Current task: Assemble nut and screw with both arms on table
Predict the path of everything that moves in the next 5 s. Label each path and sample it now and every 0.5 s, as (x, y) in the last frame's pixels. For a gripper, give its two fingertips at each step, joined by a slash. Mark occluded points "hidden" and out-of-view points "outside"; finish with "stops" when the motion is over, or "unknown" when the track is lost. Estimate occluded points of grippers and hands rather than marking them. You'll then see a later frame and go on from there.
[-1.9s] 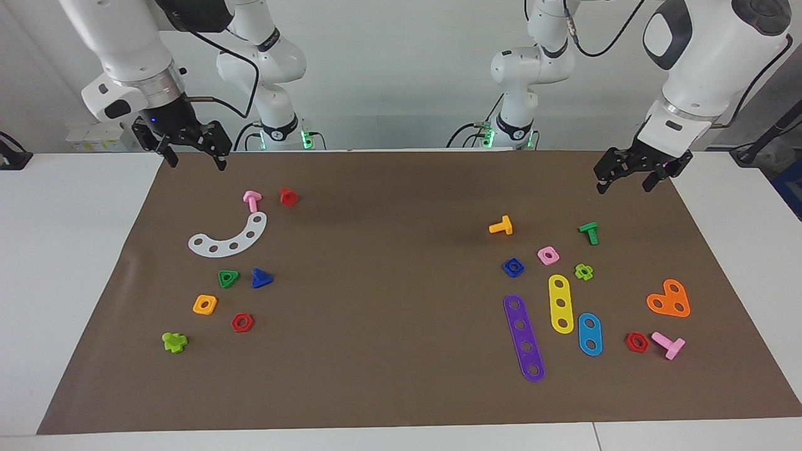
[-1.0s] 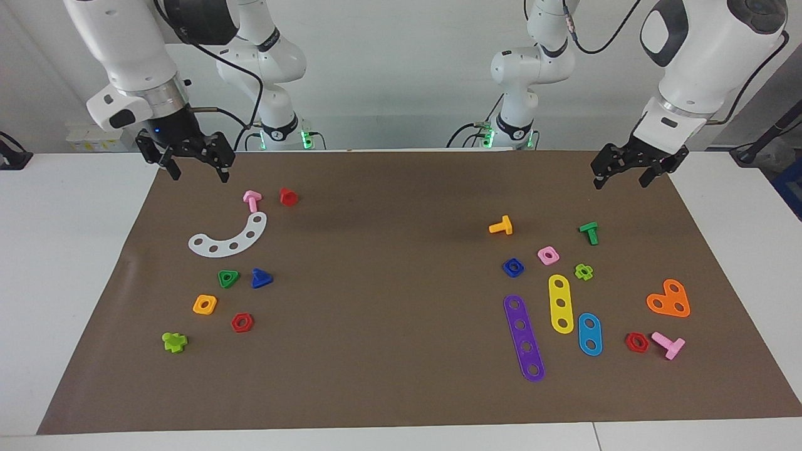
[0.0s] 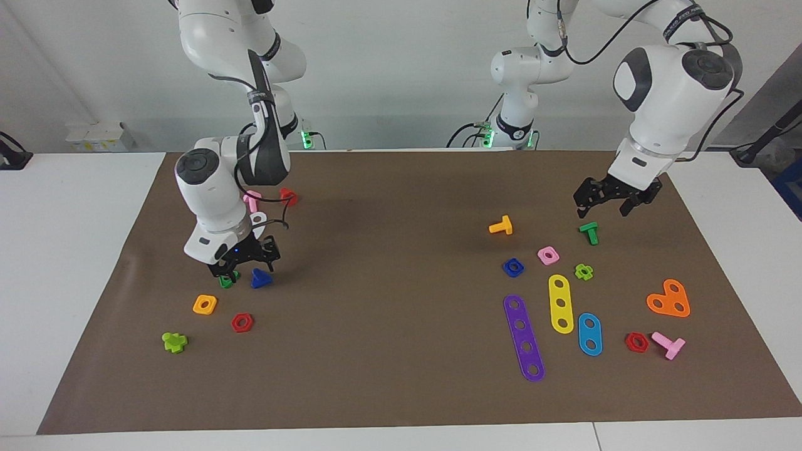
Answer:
blue triangular-head screw: (261, 278) (261, 278) (261, 278) (257, 279) (272, 274) (357, 260) (420, 258) (423, 274) (424, 278) stops
blue square nut: (513, 267) (513, 267) (513, 267) (513, 267) (514, 268) (514, 268) (514, 269) (515, 270) (518, 276) (506, 285) (459, 279)
robot's left gripper: (583, 217)/(622, 214) (548, 246)/(581, 237) (523, 263)/(550, 252) (507, 275)/(531, 264) (505, 274)/(526, 264) (504, 272)/(524, 263) (501, 271)/(520, 263) (505, 270)/(519, 264) (508, 275)/(523, 269) (499, 286)/(516, 281) (444, 278)/(462, 276)
robot's right gripper: (236, 280)/(269, 270) (244, 280)/(267, 273) (246, 279)/(264, 273) (252, 278)/(259, 275) (265, 273)/(273, 271) (365, 248)/(373, 247) (419, 258)/(427, 258) (419, 272)/(426, 272) (419, 275)/(427, 275) (395, 272)/(429, 273) (296, 254)/(339, 257)

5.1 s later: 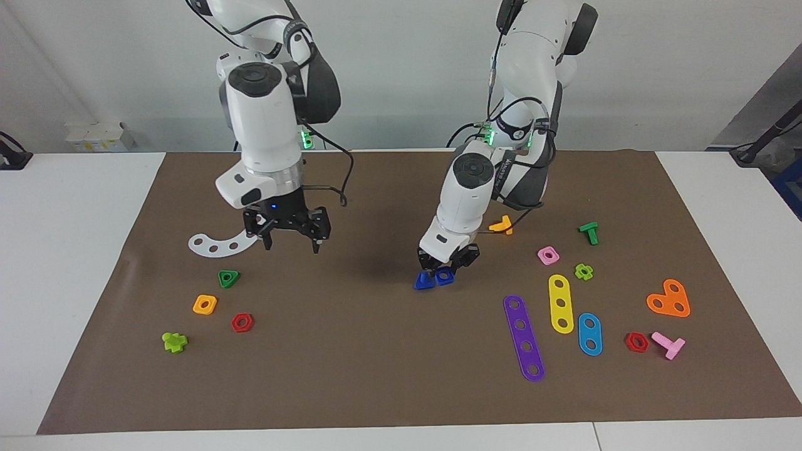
blue square nut: (444, 276) (432, 271) (427, 268) (426, 267) (425, 267) (422, 269) (422, 271) stops
robot's left gripper: (434, 276)/(452, 274) (423, 270)/(441, 269) (416, 268)/(434, 267) (417, 265)/(435, 264) (415, 266)/(433, 266) (412, 269)/(430, 268) (413, 270)/(430, 269) (414, 271)/(432, 270) stops
robot's right gripper: (270, 247)/(314, 250) (195, 209)/(241, 213) (152, 171)/(198, 173) (155, 168)/(201, 171) (167, 168)/(213, 171) stops

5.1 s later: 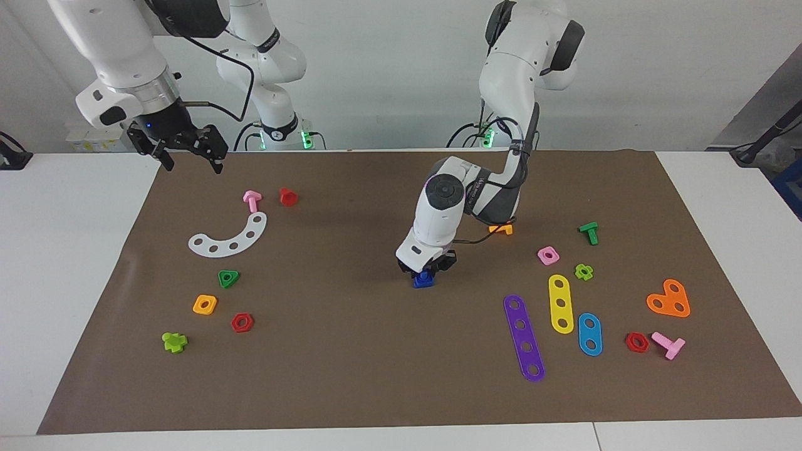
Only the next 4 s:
robot's left gripper: (414, 277)/(431, 276) (412, 278)/(435, 276) (409, 277)/(442, 275) (426, 279)/(463, 275) (525, 260)/(567, 261) (597, 236)/(637, 239) (597, 198)/(639, 198) (596, 180)/(640, 180) (598, 182)/(642, 182)

